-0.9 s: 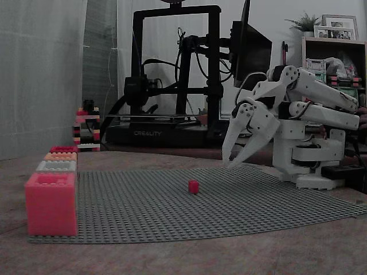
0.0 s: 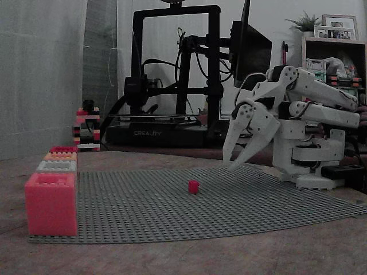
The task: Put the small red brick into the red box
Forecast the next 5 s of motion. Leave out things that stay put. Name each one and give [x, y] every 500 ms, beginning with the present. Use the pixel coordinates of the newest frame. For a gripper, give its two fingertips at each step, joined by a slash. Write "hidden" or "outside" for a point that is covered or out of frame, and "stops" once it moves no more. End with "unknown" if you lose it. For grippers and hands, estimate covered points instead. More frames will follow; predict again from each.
small red brick: [194, 187] [194, 187] [194, 187] [194, 187] [194, 187] [196, 186] [146, 157] [96, 127] [75, 132] hidden hidden
gripper: [229, 169]/[229, 169] [219, 168]/[219, 168] [200, 178]/[195, 176] [201, 183]/[190, 178] [201, 188]/[190, 185] [198, 191]/[191, 189] [176, 178]/[172, 176] [100, 134]/[98, 131] [73, 136]/[71, 133] [69, 144]/[64, 137] [80, 128]/[80, 128]

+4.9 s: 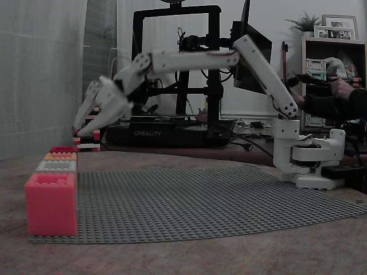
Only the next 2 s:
gripper: [74, 138]/[72, 136] [150, 136]/[150, 136] [214, 162]/[214, 162] [229, 166]/[229, 166] [229, 166]/[229, 166]

